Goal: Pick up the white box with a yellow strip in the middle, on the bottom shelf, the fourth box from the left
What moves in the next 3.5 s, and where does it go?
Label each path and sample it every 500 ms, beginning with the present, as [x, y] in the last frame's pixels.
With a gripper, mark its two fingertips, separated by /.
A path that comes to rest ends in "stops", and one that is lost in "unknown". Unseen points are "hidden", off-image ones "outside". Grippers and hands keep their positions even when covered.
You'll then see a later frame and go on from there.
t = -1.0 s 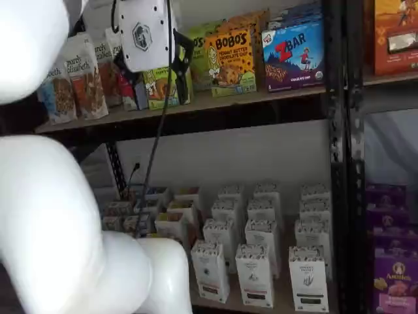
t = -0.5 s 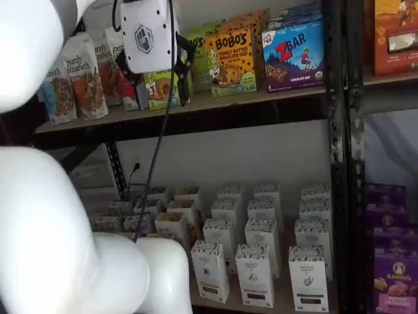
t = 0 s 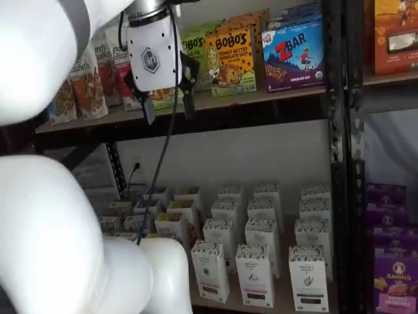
gripper: [152, 116]/[189, 112] [155, 152]/[189, 150] [159, 185]/[189, 184] [162, 205]/[190, 206] [162, 230]/[189, 231] [169, 246]/[194, 247] [179, 254]/[203, 255] [188, 254]/[211, 254]

